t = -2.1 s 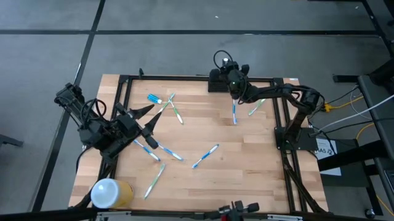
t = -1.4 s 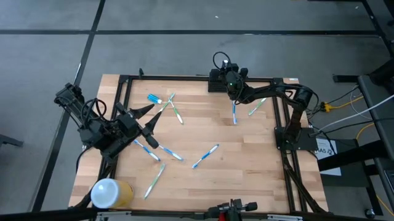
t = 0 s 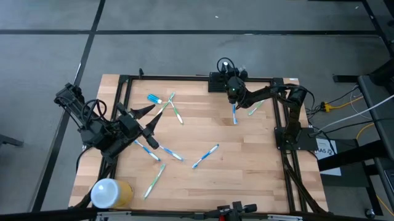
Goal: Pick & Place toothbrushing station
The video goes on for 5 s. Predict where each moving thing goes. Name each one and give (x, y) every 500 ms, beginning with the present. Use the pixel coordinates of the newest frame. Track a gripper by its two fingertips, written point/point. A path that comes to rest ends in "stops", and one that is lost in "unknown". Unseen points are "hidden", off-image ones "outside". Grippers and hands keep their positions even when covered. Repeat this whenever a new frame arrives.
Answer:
robot's left gripper: (155, 105)/(162, 112) (156, 105)/(162, 112) (156, 106)/(162, 113) (154, 109)/(160, 117) (152, 132)/(157, 140) (176, 107)/(180, 114) (173, 106)/(175, 111) (156, 99)/(155, 107) (167, 99)/(163, 106) (163, 98)/(160, 104) (163, 98)/(160, 104)
robot's right gripper: (225, 63)/(228, 63) (225, 64)/(228, 64) (223, 64)/(230, 64) (210, 71)/(218, 68) (205, 151)/(207, 144) (208, 167)/(208, 159) (223, 177)/(222, 170) (236, 186)/(236, 179) (242, 182)/(242, 176) (246, 182)/(246, 175) (247, 182)/(246, 176)

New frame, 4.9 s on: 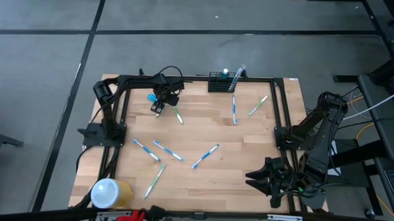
small blue mouthwash bottle: (155, 99) (155, 99) (155, 99) (170, 89) (186, 78) (201, 68) (215, 74) (220, 73) stops
robot's left gripper: (164, 98)/(160, 104) (162, 97)/(159, 104) (162, 99)/(159, 105) (161, 101)/(160, 104) (192, 80)/(192, 84) (201, 61)/(204, 63) (215, 68)/(218, 69) (222, 68)/(225, 69) (219, 67)/(223, 68) (220, 69)/(223, 70) (220, 70)/(223, 71)
robot's right gripper: (246, 181)/(246, 175) (250, 181)/(249, 175) (250, 182)/(250, 176) (251, 181)/(250, 175) (251, 177)/(251, 171) (251, 176)/(251, 169) (251, 175)/(251, 168) (255, 171)/(255, 165) stops

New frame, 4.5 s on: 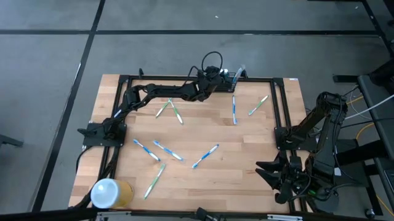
small blue mouthwash bottle: (221, 75) (221, 76) (221, 77) (221, 78) (221, 79) (221, 79) hidden (220, 85) stops
robot's left gripper: (220, 69)/(223, 70) (220, 70)/(223, 71) (220, 71)/(223, 72) (219, 71)/(223, 73) (221, 73)/(224, 74) (220, 73)/(224, 74) (221, 73)/(226, 74) (223, 66)/(228, 69) (180, 80)/(185, 83) (165, 96)/(169, 96) (170, 97)/(175, 96)
robot's right gripper: (256, 169)/(256, 163) (256, 169)/(256, 163) (256, 169)/(257, 162) (256, 168)/(257, 162) (256, 168)/(257, 162) (256, 168)/(257, 162) (256, 168)/(257, 162) (256, 169)/(257, 162) (255, 167)/(256, 161) (251, 164)/(252, 158) (250, 163)/(251, 157)

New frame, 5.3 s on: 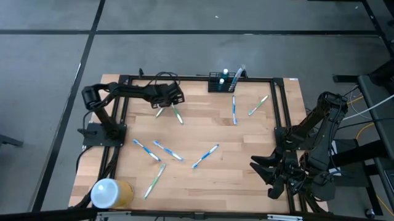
green and white toothbrush: (176, 112) (177, 112) (177, 112) (177, 112) (176, 111) (187, 107) (200, 83) (209, 65) (211, 62) stops
robot's left gripper: (170, 102)/(175, 101) (171, 98)/(175, 97) (171, 98)/(174, 97) (171, 98)/(173, 97) (172, 99)/(173, 99) (183, 94)/(183, 94) (198, 67)/(198, 67) (210, 51)/(210, 51) (210, 47)/(210, 47) (211, 50)/(211, 50) (212, 53)/(212, 53)

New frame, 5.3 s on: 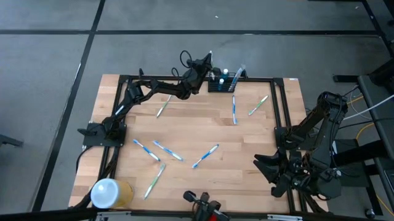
green and white toothbrush: (212, 66) (214, 68) (214, 74) (214, 77) (212, 75) stops
robot's left gripper: (211, 54)/(211, 54) (215, 57)/(215, 57) (215, 63)/(216, 63) (216, 67)/(216, 67) (216, 68)/(220, 70) (212, 68)/(218, 71) (167, 86)/(172, 88) (170, 85)/(177, 88) (169, 95)/(174, 96) (172, 93)/(174, 93) (174, 96)/(175, 96)

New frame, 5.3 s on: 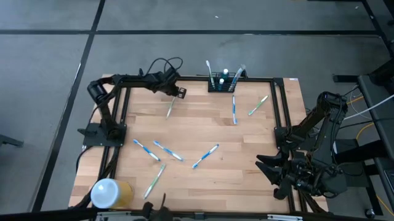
green and white toothbrush: (172, 105) (181, 95) (192, 85) (201, 79) (207, 71) (213, 65) (214, 64) stops
robot's left gripper: (178, 93)/(178, 93) (184, 77)/(184, 77) (198, 74)/(198, 74) (203, 63)/(204, 63) (206, 58)/(206, 58) (214, 50)/(214, 51) (214, 49)/(214, 49) (216, 56)/(217, 56) (214, 56)/(215, 56) (219, 51)/(219, 51) (214, 56)/(215, 56)

